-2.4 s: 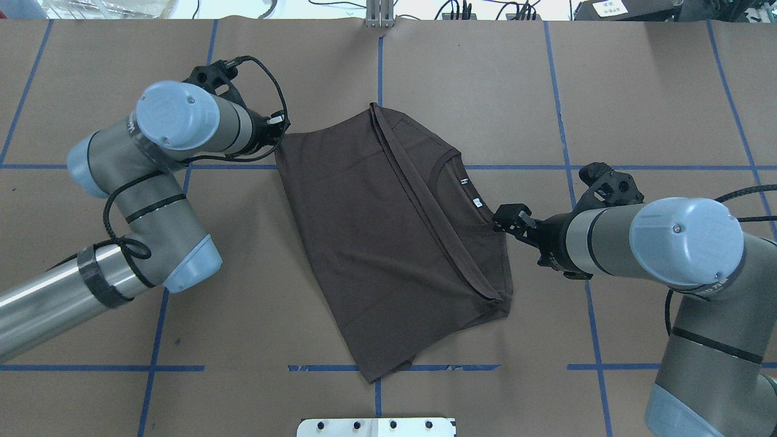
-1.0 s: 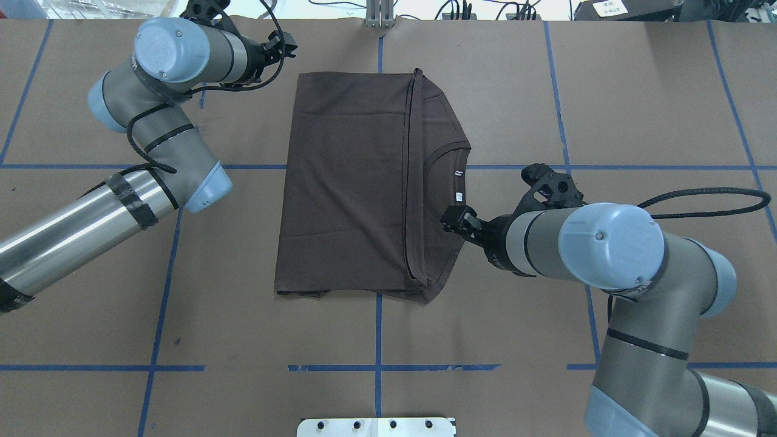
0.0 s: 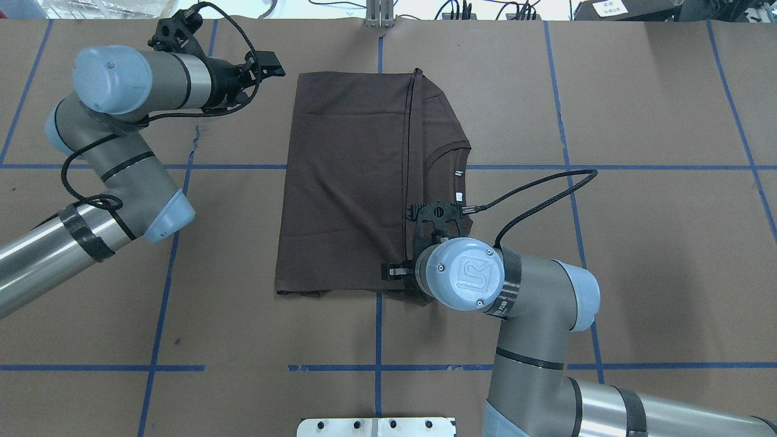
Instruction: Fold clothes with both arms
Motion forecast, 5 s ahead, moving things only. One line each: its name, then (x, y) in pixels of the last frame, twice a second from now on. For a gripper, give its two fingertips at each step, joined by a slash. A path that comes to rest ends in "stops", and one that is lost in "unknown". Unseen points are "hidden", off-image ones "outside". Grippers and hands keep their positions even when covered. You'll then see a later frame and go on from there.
robot's right gripper: (400, 271)/(446, 269) (407, 285)/(452, 276) (450, 280)/(492, 264) (462, 276)/(506, 263) (432, 266)/(468, 276) (423, 270)/(447, 286) (426, 263)/(450, 280) (422, 262)/(452, 283) (423, 267)/(450, 287) (425, 271)/(447, 286) (432, 278)/(439, 282)

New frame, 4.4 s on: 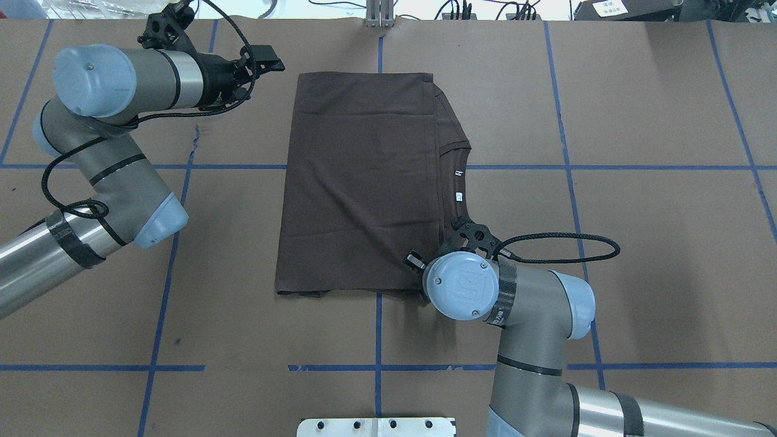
dark brown T-shirt: (370, 185) (370, 185) (372, 190) (375, 197) (377, 202) stops
robot's left gripper: (250, 92)/(282, 66) (251, 91)/(283, 64) (252, 90)/(283, 64) (253, 100)/(284, 70) (271, 171)/(299, 137) (274, 267)/(308, 236) (268, 305)/(300, 280) (274, 315)/(300, 295) (276, 318)/(299, 300) (282, 314)/(291, 307) (289, 311)/(290, 310)
robot's right gripper: (424, 270)/(448, 287) (430, 275)/(441, 283) (432, 282)/(434, 284) (428, 287)/(430, 289) (437, 291)/(439, 293) stops

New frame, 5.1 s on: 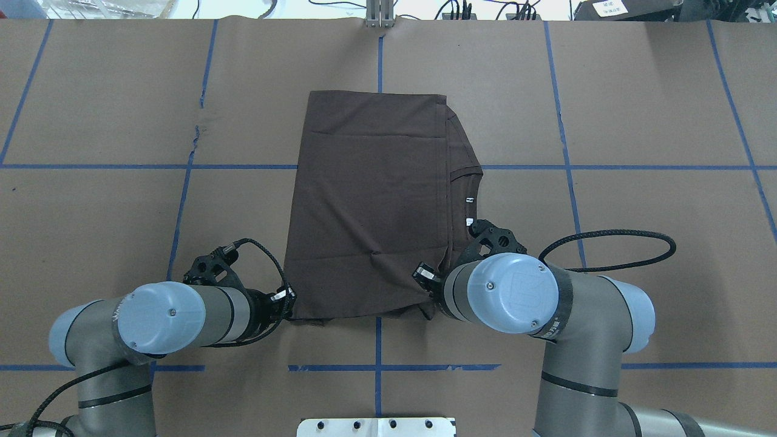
dark brown T-shirt: (379, 205) (385, 214) (391, 243) (392, 213) (394, 194) (392, 187) (390, 179) stops
robot's left gripper: (290, 311)/(291, 310) (307, 316)/(308, 315) (312, 313)/(313, 312) (300, 239)/(300, 238) (302, 184)/(303, 184) (304, 149)/(305, 148) (280, 118)/(292, 110) (256, 109)/(294, 88) (251, 122)/(289, 103) (327, 165)/(337, 161) (337, 174)/(338, 174)
robot's right gripper: (440, 294)/(442, 295) (457, 311)/(460, 312) (460, 300)/(462, 302) (454, 223)/(456, 225) (453, 173)/(455, 175) (446, 149)/(448, 151) (443, 99)/(455, 107) (483, 60)/(520, 80) (504, 64)/(544, 82) (477, 88)/(518, 105) (467, 95)/(508, 113)

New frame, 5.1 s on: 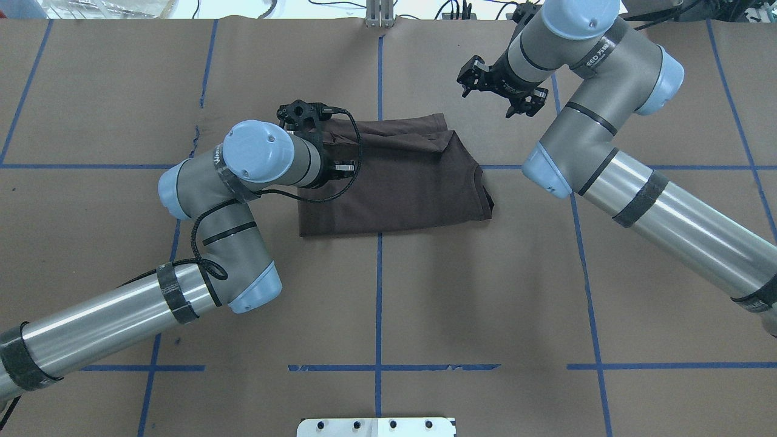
robot's left gripper: (339, 173)/(339, 173) (339, 119)/(339, 119) (311, 58)/(311, 58) (306, 61)/(306, 61) (276, 78)/(276, 78) (271, 81)/(271, 81) (269, 83)/(269, 83) (239, 93)/(240, 93) (113, 88)/(114, 88) outside outside
robot's right gripper: (467, 95)/(507, 114) (471, 102)/(511, 120) (468, 109)/(508, 127) (424, 145)/(460, 166) (416, 173)/(420, 175) (424, 138)/(424, 138) (473, 69)/(473, 69) (559, 25)/(559, 25) (724, 25)/(724, 25) outside outside

